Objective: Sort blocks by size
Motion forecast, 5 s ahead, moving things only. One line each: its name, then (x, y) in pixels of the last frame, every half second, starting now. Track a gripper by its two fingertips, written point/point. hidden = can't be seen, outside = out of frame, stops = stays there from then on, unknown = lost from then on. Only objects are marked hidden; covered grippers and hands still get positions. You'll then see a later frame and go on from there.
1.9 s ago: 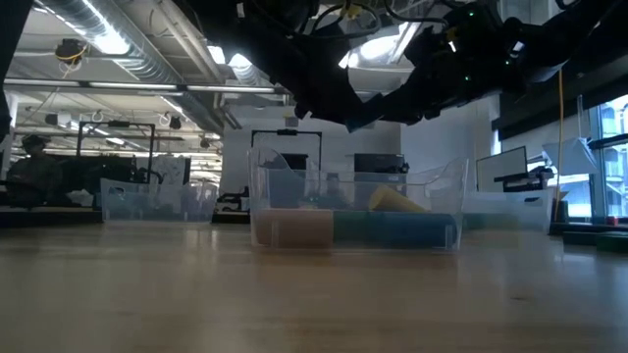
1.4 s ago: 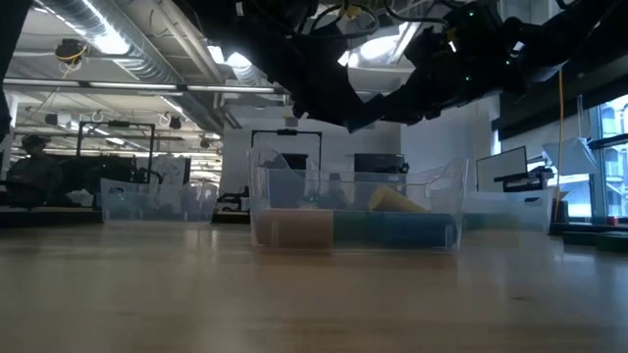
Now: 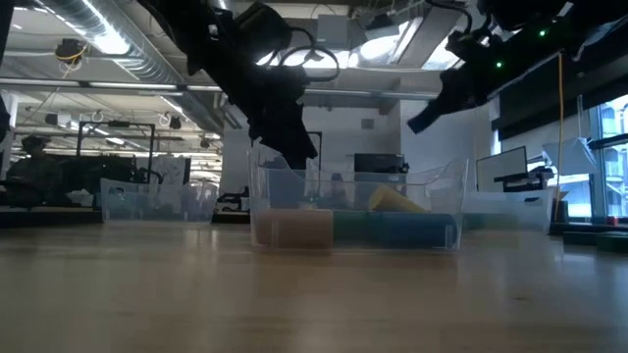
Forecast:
narrow blue block: (424, 119) (452, 139) (468, 162) (479, 182) (478, 217) stops
wide blue block: (286, 191) (286, 191) (286, 191) (286, 191) (286, 191) (286, 191) (286, 191) (286, 191) (290, 184) (311, 150) (333, 115)
robot's left gripper: (306, 158)/(314, 155) (306, 159)/(315, 155) (306, 159)/(315, 155) (307, 158)/(317, 154) (309, 157)/(318, 153) (310, 159)/(318, 156) (307, 172)/(315, 170) (289, 210)/(292, 215) (290, 223)/(291, 227) (295, 206)/(295, 207) (334, 129)/(334, 129)
robot's right gripper: (425, 117)/(432, 115) (457, 137)/(466, 134) (471, 161)/(482, 160) (471, 165)/(482, 165) (468, 166)/(486, 165) (434, 137)/(449, 143) (423, 124)/(436, 131) (425, 127)/(437, 134) (422, 130)/(434, 138) (420, 123)/(425, 133) (416, 85)/(409, 101)

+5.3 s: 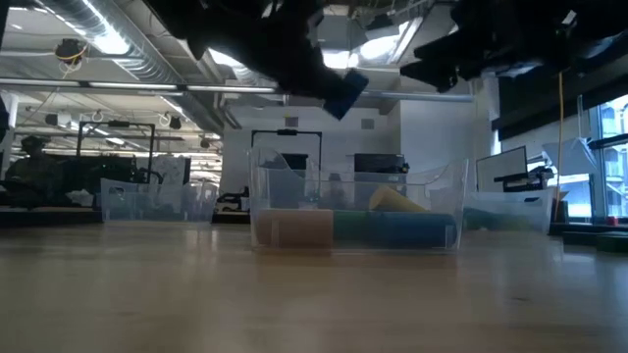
wide blue block: (345, 94) (358, 64) (361, 57) (361, 53) (361, 57) (381, 83) (410, 116) (448, 152) (473, 186) (483, 217) (488, 220)
robot's left gripper: (356, 94)/(356, 93) (370, 59)/(370, 57) (372, 50)/(373, 48) (372, 50)/(373, 48) (371, 53)/(373, 48) (329, 70)/(330, 64) (314, 104)/(317, 99) (312, 107)/(315, 102) (320, 110)/(324, 105) (333, 151)/(341, 149) (329, 191)/(337, 192)
robot's right gripper: (412, 51)/(399, 69) (386, 34)/(373, 53) (365, 27)/(352, 49) (360, 24)/(352, 40) (358, 34)/(353, 44) (363, 68)/(364, 73) (399, 109)/(407, 105) (439, 148)/(449, 145) (456, 165)/(475, 161) (435, 165)/(458, 164) (435, 166)/(458, 164)

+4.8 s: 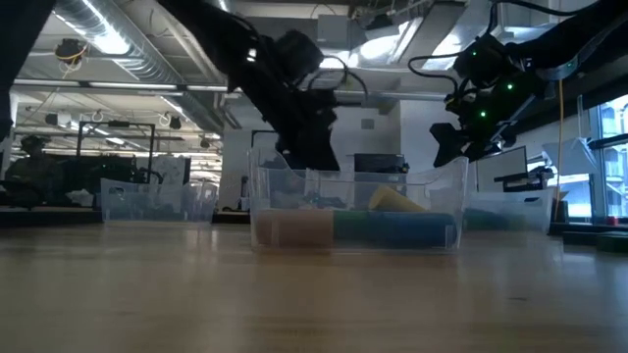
orange arch block: hidden hidden hidden hidden hidden (353, 205) (359, 177) (362, 153) (363, 131) (367, 100) (371, 80)
robot's left gripper: (331, 174)/(338, 173) (332, 200)/(338, 200) (333, 212)/(339, 213) (330, 227)/(335, 230) (331, 228)/(335, 230) (334, 220)/(338, 222) (348, 174)/(352, 174) (348, 167)/(351, 167) (345, 136)/(348, 132) (356, 112)/(359, 105) (367, 86)/(369, 78)
robot's right gripper: (435, 166)/(458, 164) (434, 166)/(457, 165) (434, 166)/(457, 165) (433, 166)/(456, 165) (434, 169)/(456, 169) (430, 168)/(450, 169) (420, 162)/(439, 166) (407, 150)/(423, 155) (391, 127)/(401, 137) (391, 100)/(387, 118) (381, 62)/(373, 81)

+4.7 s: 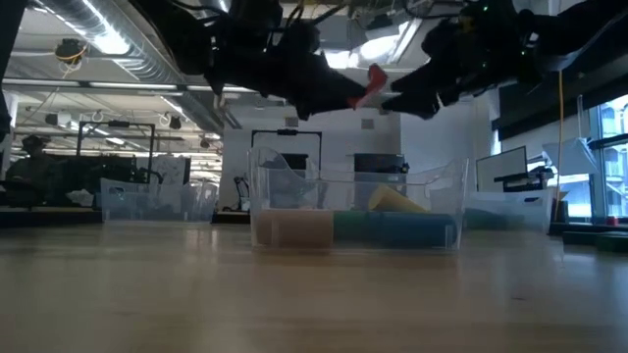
wide blue block: (488, 220) (488, 220) (488, 220) (488, 220) (488, 220) (488, 220) (488, 220) (488, 220) (491, 220) (496, 222) (500, 223)
orange arch block: (369, 87) (372, 75) (372, 71) (372, 70) (379, 76) (410, 101) (436, 130) (462, 160) hidden hidden hidden
robot's left gripper: (362, 99)/(364, 91) (368, 82)/(370, 74) (368, 82)/(370, 73) (368, 84)/(371, 73) (338, 114)/(342, 105) (324, 130)/(329, 122) (324, 131)/(329, 122) (326, 128)/(331, 120) (326, 128)/(331, 120) (313, 137)/(321, 132) (297, 143)/(306, 140)
robot's right gripper: (390, 85)/(381, 104) (379, 50)/(370, 71) (373, 63)/(370, 73) (372, 61)/(369, 70) (381, 73)/(382, 79) (410, 100)/(416, 101) (437, 132)/(446, 131) (463, 160)/(474, 158) (453, 170)/(473, 169) (417, 122)/(429, 133) (406, 103)/(412, 117)

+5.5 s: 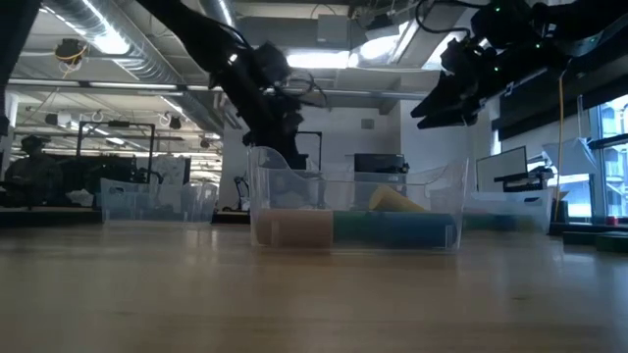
red block: hidden hidden hidden hidden (301, 197) (308, 164) (326, 136) (344, 109) (352, 89) (355, 83) (360, 72)
robot's left gripper: (289, 166)/(299, 166) (291, 194)/(298, 196) (289, 222)/(294, 226) (292, 222)/(295, 224) (296, 193)/(298, 194) (307, 165)/(310, 166) (329, 143)/(331, 142) (355, 107)/(358, 103) (360, 90)/(362, 83) (362, 85)/(364, 78) (366, 74)/(368, 67)
robot's right gripper: (411, 115)/(418, 127) (411, 115)/(418, 126) (412, 116)/(418, 127) (412, 117)/(418, 128) (414, 120)/(420, 131) (415, 121)/(421, 132) (415, 119)/(419, 131) (413, 114)/(416, 127) (405, 101)/(403, 116) (386, 87)/(383, 103) (385, 79)/(381, 95)

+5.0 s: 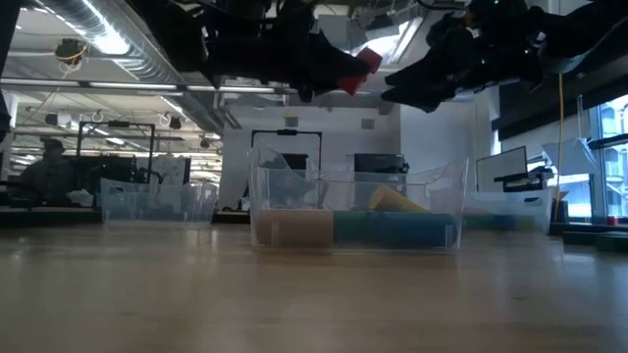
red block: (360, 72) (362, 63) (364, 61) (364, 62) (363, 65) (363, 67) (378, 77) (419, 98) (460, 119) (472, 162) (474, 183)
robot's left gripper: (366, 74)/(368, 67) (370, 66)/(371, 60) (372, 62)/(373, 56) (372, 62)/(373, 56) (372, 62)/(373, 55) (348, 68)/(351, 58) (320, 80)/(321, 71) (310, 103)/(312, 96) (313, 96)/(315, 88) (313, 96)/(315, 89) (315, 103)/(317, 97)
robot's right gripper: (385, 79)/(381, 95) (378, 49)/(368, 69) (369, 42)/(359, 64) (366, 46)/(361, 57) (365, 46)/(360, 57) (365, 47)/(360, 58) (366, 54)/(364, 63) (408, 74)/(414, 75) (456, 114)/(465, 111) (460, 159)/(469, 157) (459, 181)/(468, 180)

